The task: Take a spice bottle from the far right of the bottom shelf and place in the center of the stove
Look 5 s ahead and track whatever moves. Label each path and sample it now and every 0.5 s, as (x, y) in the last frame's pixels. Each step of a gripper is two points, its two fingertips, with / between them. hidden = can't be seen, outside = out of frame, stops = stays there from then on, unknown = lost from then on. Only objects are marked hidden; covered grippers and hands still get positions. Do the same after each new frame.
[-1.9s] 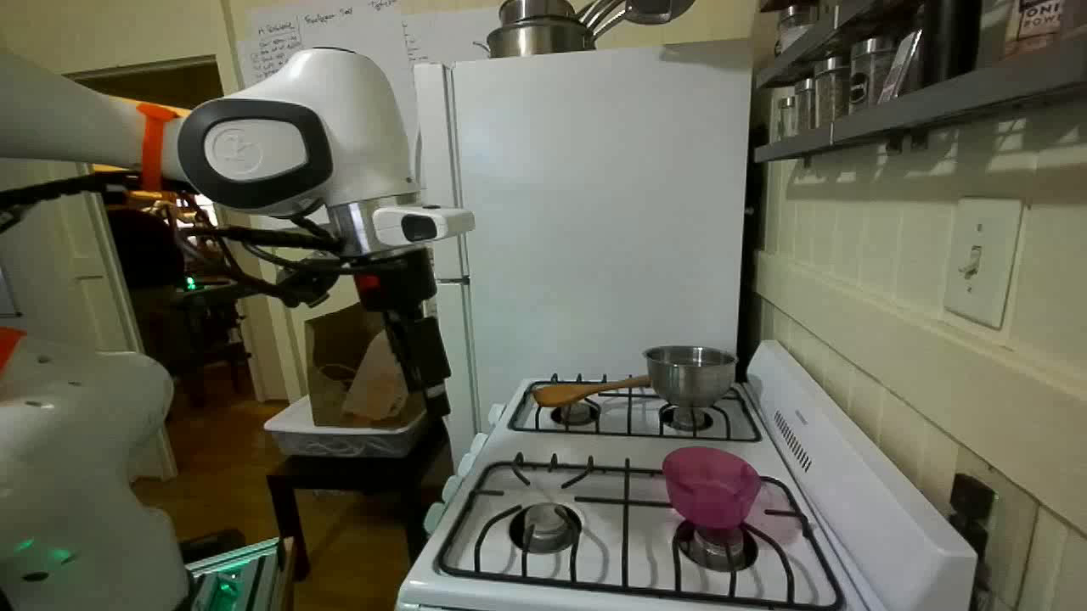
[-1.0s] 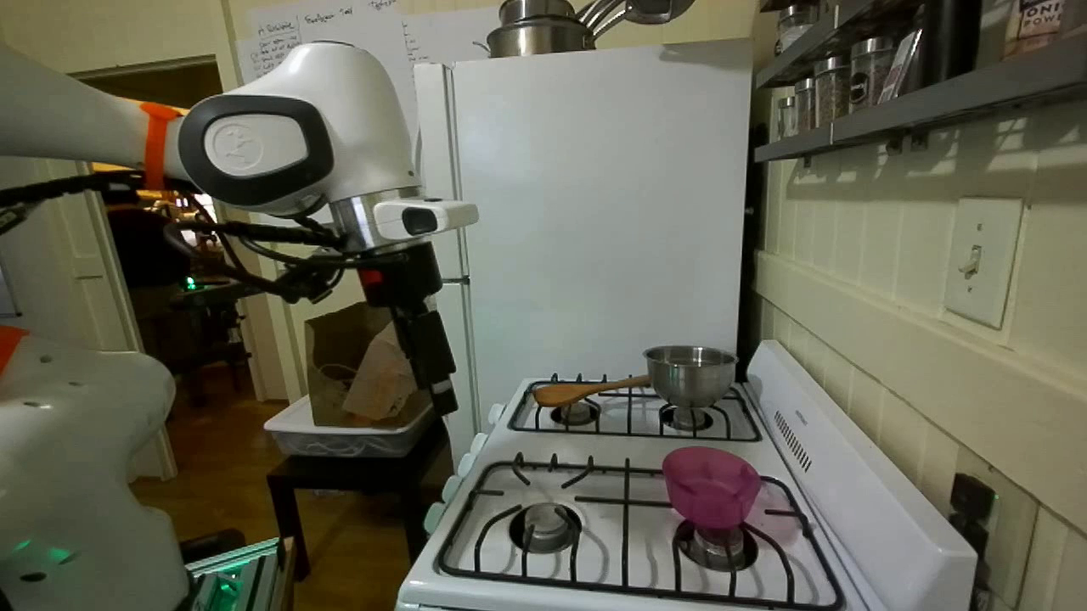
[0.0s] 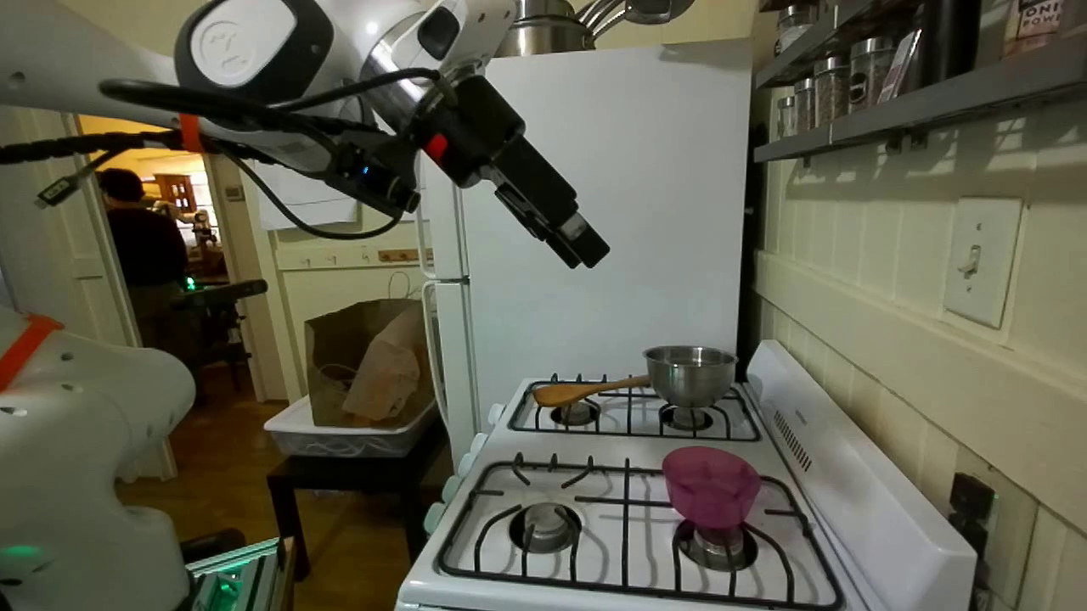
gripper: (603, 260)/(583, 265) (655, 202)/(627, 221) (855, 12)/(787, 82) outside/(900, 2) outside outside outside outside outside outside outside

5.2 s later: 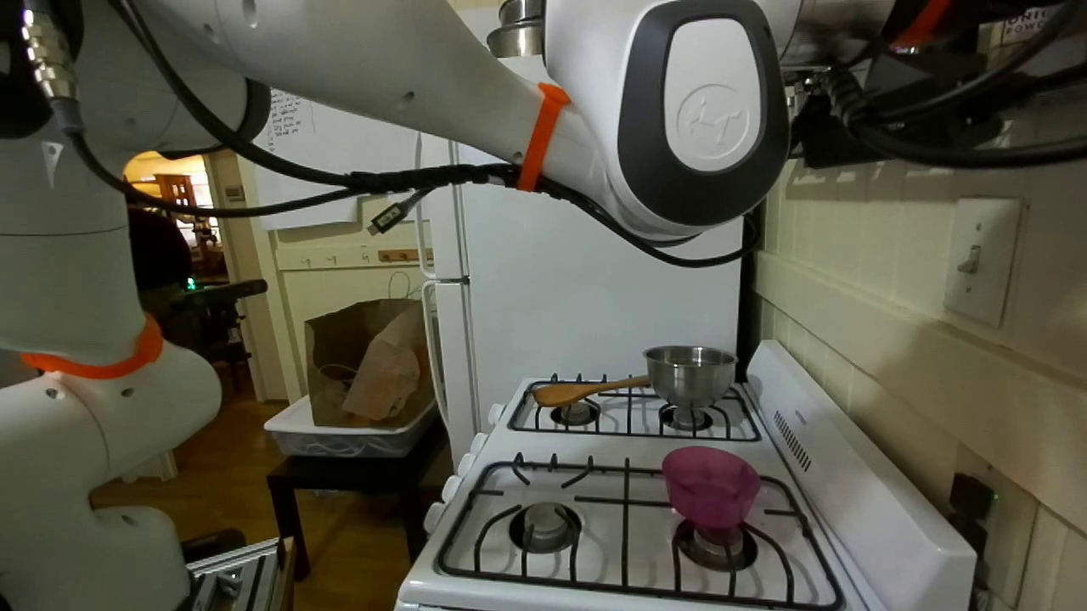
glass spice bottle with silver lid: hidden hidden hidden hidden hidden hidden hidden (673, 35) (616, 173) (594, 249) (594, 289)
gripper: outside outside outside outside outside outside outside/(668, 3) (691, 5)/(664, 17) (625, 177)/(603, 172) (605, 252)/(583, 244) (607, 277)/(586, 267)

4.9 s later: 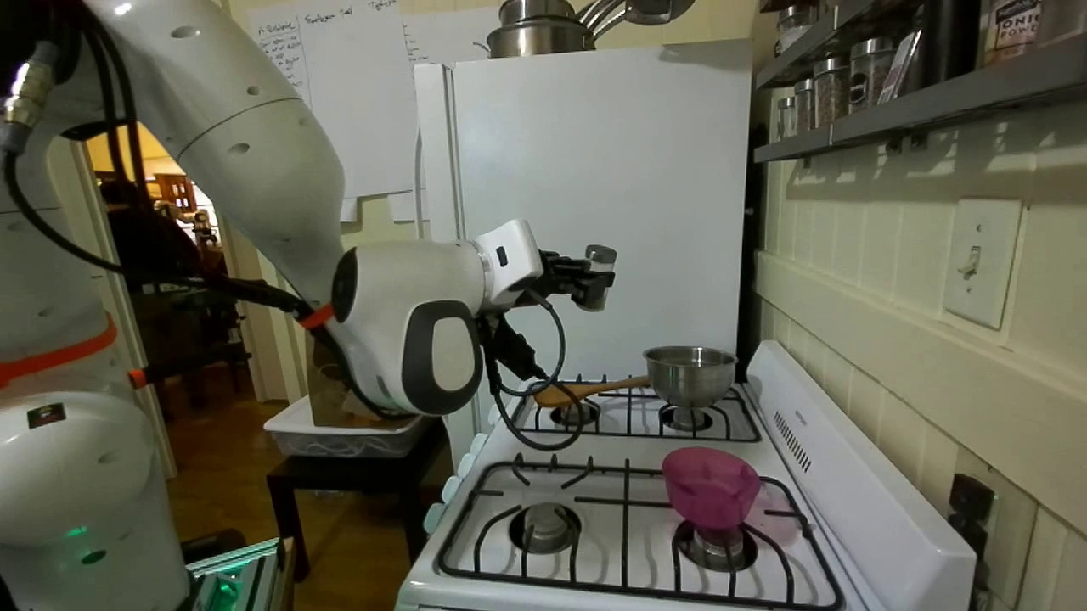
glass spice bottle with silver lid: (594, 278) (591, 318) (592, 345) (592, 371) (593, 384) (593, 384) (593, 384) (602, 392) (613, 418) stops
gripper: (608, 278)/(586, 268) (604, 316)/(584, 303) (602, 377)/(584, 360) (606, 387)/(589, 369) (606, 387)/(589, 369) (606, 387)/(589, 369) (606, 386)/(589, 369) (615, 396)/(597, 379) (626, 419)/(607, 406) stops

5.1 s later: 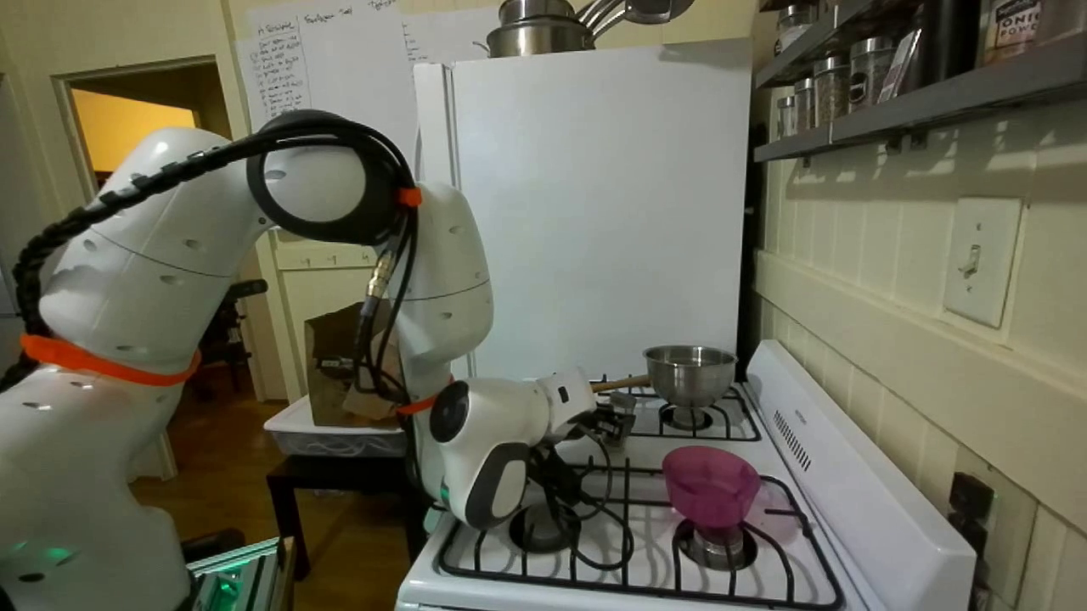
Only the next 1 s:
gripper: (629, 420)/(608, 411) (624, 423)/(592, 407) (610, 430)/(575, 404)

